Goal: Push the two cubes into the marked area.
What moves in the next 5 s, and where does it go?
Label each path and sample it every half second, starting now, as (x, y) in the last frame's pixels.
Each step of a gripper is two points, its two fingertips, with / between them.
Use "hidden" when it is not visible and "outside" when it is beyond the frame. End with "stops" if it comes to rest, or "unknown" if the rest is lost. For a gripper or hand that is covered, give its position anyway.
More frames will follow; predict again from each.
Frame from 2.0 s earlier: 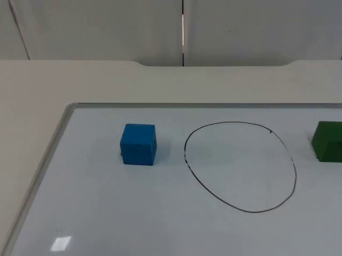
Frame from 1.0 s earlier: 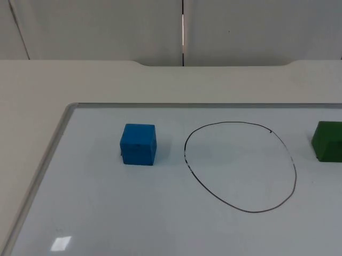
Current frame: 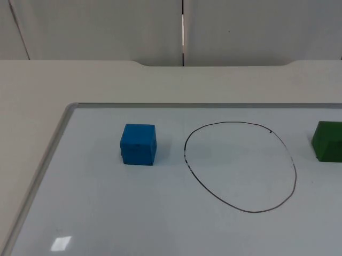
robot's left gripper: outside outside outside outside outside outside outside (1, 103)/(2, 103) (41, 93)/(41, 93) (78, 112)/(78, 112) (80, 111)/(80, 111)

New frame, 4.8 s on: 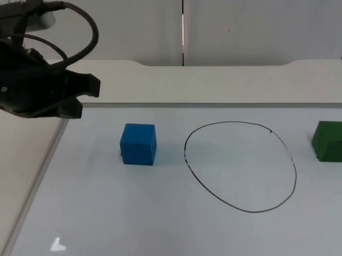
blue cube: (138, 144) (138, 144) (138, 144) (140, 144) (146, 146) (152, 148) (159, 149) (168, 151) (173, 151) (181, 152) (192, 153)
robot's left gripper: (75, 111)/(75, 111) (90, 130)/(90, 130) (102, 140)/(102, 140) (118, 145)/(118, 145) (120, 145)/(120, 145) (133, 148)/(133, 148) (142, 151)/(142, 151) (150, 154)/(150, 154) (153, 155)/(153, 155) (156, 157)/(156, 157) (167, 154)/(167, 154)

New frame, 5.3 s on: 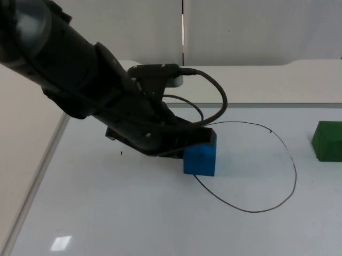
blue cube: (200, 154) (211, 156) (221, 158) stops
robot's left gripper: (178, 151)/(178, 151) (187, 156)/(187, 156) (200, 160)/(200, 160) (169, 153)/(169, 153) (145, 106)/(145, 106) (133, 30)/(133, 30) outside outside outside outside outside

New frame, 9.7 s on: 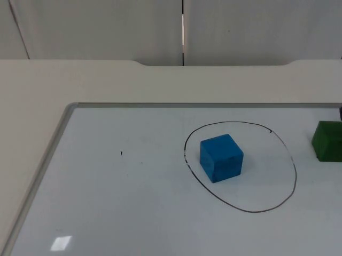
green cube: (333, 141) (330, 141) (328, 141) (328, 141) (320, 141) (309, 140) (299, 139) (292, 139) (277, 139) stops
robot's right gripper: outside outside outside outside outside (330, 127)/(330, 127) (330, 127)/(330, 127) (327, 127)/(327, 127) (312, 120)/(312, 120) (302, 120)/(302, 120) (315, 114)/(315, 114)

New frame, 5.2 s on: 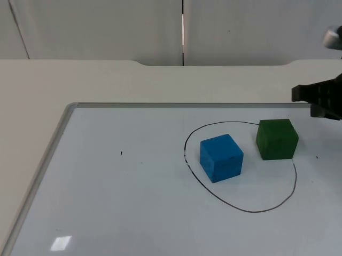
green cube: (277, 139) (277, 139) (264, 141) (259, 141) stops
robot's right gripper: (329, 112)/(329, 112) (319, 132)/(319, 132) (290, 129)/(290, 129) (299, 98)/(299, 98) outside outside stops

